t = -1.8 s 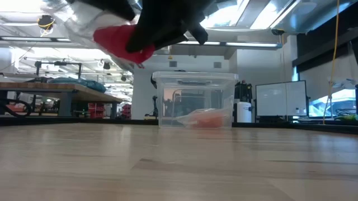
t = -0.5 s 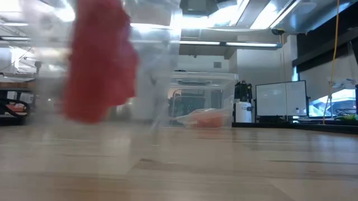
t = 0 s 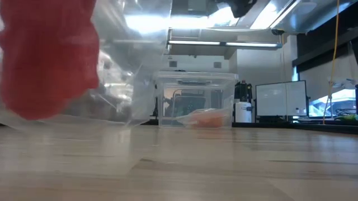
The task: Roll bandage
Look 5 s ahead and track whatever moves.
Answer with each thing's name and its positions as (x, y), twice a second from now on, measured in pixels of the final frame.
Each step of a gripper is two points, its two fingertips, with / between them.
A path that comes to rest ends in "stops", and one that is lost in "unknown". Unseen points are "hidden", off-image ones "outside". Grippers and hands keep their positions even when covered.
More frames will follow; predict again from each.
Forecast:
red bandage roll: (48, 47) (67, 47) (86, 51) (106, 55) (119, 59) (124, 63) (129, 68) (154, 74) (134, 74) (141, 63) (158, 100)
clear zip bag: (70, 42) (84, 42) (99, 44) (113, 46) (125, 50) (134, 56) (143, 61) (162, 63) (149, 62) (154, 55) (181, 96)
robot's left gripper: outside outside outside outside outside outside outside outside (90, 10)/(88, 8) (51, 22)/(48, 20) (101, 27)/(94, 19)
robot's right gripper: outside outside outside outside outside outside outside outside outside outside (215, 7)/(212, 22)

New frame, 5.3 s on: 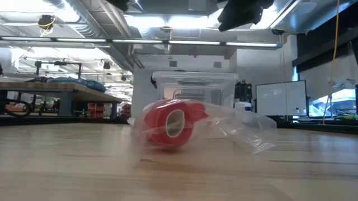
robot's left gripper: (127, 11)/(128, 5) (141, 36)/(145, 37) (164, 53)/(167, 51) (176, 83)/(180, 84) (175, 86)/(179, 87) (175, 86)/(179, 87) (160, 74)/(163, 75) (147, 74)/(150, 77) (136, 86)/(138, 88) (137, 76)/(140, 78) (144, 74)/(147, 70)
robot's right gripper: (218, 22)/(220, 31) (222, 55)/(228, 54) (229, 70)/(235, 71) (230, 80)/(236, 81) (235, 83)/(242, 82) (247, 91)/(253, 89) (207, 71)/(213, 74) (203, 83)/(208, 84) (203, 84)/(208, 85) (202, 79)/(207, 80) (218, 61)/(223, 67)

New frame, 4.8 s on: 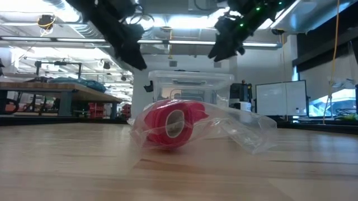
robot's left gripper: (141, 69)/(144, 68) (143, 81)/(147, 75) (147, 82)/(151, 76) (147, 82)/(151, 76) (149, 80)/(153, 74) (150, 71)/(154, 64) (144, 80)/(148, 74) (147, 82)/(151, 75) (149, 78)/(154, 71) stops
robot's right gripper: (209, 58)/(215, 61) (222, 72)/(227, 80) (223, 76)/(229, 84) (220, 75)/(225, 83) (218, 73)/(224, 81) (216, 65)/(221, 74) (228, 77)/(234, 84) (223, 75)/(228, 84) (222, 68)/(227, 77) (219, 61)/(223, 71) (216, 61)/(221, 70)

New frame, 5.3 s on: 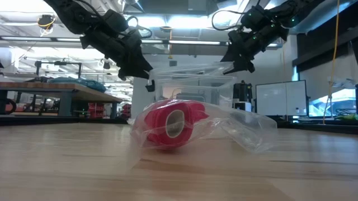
clear lid with black handle: (191, 71) (183, 73) (175, 75) (174, 74) (173, 73) (174, 75) (174, 75) (174, 75) (173, 72) (171, 70) (167, 75)
robot's left gripper: (151, 77)/(153, 71) (152, 76)/(154, 70) (149, 69)/(151, 65) (135, 64)/(138, 57) (129, 79)/(133, 71) (130, 80)/(134, 72) (131, 82)/(135, 74) (133, 80)/(137, 72) (137, 74)/(140, 65) (139, 69)/(140, 63) (138, 61)/(139, 59)
robot's right gripper: (217, 65)/(222, 72) (213, 53)/(216, 65) (210, 52)/(214, 64) (212, 58)/(215, 67) (214, 61)/(217, 70) (213, 61)/(217, 69) (210, 71)/(214, 79) (208, 71)/(212, 79) stops

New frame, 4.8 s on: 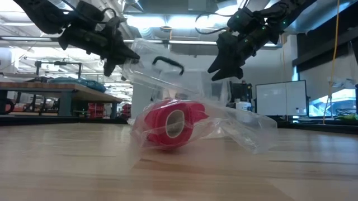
clear plastic box: (192, 99) (192, 100) (194, 100) (195, 100) (195, 100) (194, 100) (193, 100) (196, 99) (201, 99) (196, 102) (192, 102)
clear lid with black handle: (171, 73) (162, 79) (150, 81) (143, 81) (139, 79) (137, 56) (135, 33) (131, 20) (123, 22) (122, 29) (117, 40)
robot's left gripper: (139, 62)/(139, 60) (138, 62)/(139, 59) (136, 54)/(137, 51) (134, 54)/(134, 51) (132, 50)/(132, 47) (132, 49)/(132, 46) (132, 38)/(131, 35) outside outside outside (106, 2)/outside
robot's right gripper: (208, 71)/(211, 79) (208, 71)/(211, 79) (208, 71)/(211, 79) (208, 71)/(211, 78) (217, 55)/(219, 64) (207, 77)/(207, 70) (208, 79)/(208, 78) (210, 66)/(210, 66) (216, 86)/(216, 85) (208, 85)/(208, 83) (212, 60)/(211, 60)

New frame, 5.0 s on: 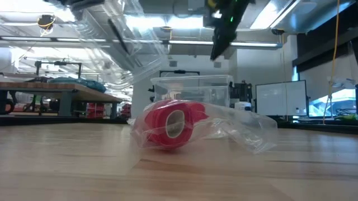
red bandage roll: (172, 123) (172, 123) (172, 123) (172, 123) (172, 123) (177, 123) (182, 103) (186, 63) (188, 65) (175, 81) (175, 91)
clear zip bag: (201, 126) (201, 126) (201, 126) (201, 126) (201, 126) (205, 126) (204, 104) (198, 61) (196, 65) (184, 80) (182, 90)
clear lid with black handle: (117, 40) (107, 59) (96, 78) (86, 98) (75, 120) (73, 124) stops
robot's left gripper: (106, 2)/outside (92, 27)/(91, 26) (97, 56)/(96, 55) (90, 74)/(86, 69) (112, 47)/(107, 32) (111, 82)/(106, 71) (112, 84)/(107, 74) (126, 32)/(122, 25) (123, 36)/(122, 35) (122, 40)/(122, 41) (122, 41)/(122, 41)
robot's right gripper: (212, 60)/(211, 60) (217, 13)/(210, 24) (229, 48)/(219, 61) (236, 63)/(225, 77) (210, 85)/(204, 92) (196, 133)/(193, 135) (210, 114)/(209, 113) (203, 27)/(203, 27) (201, 45)/(201, 45) (191, 63)/(192, 63) (189, 77)/(189, 77)

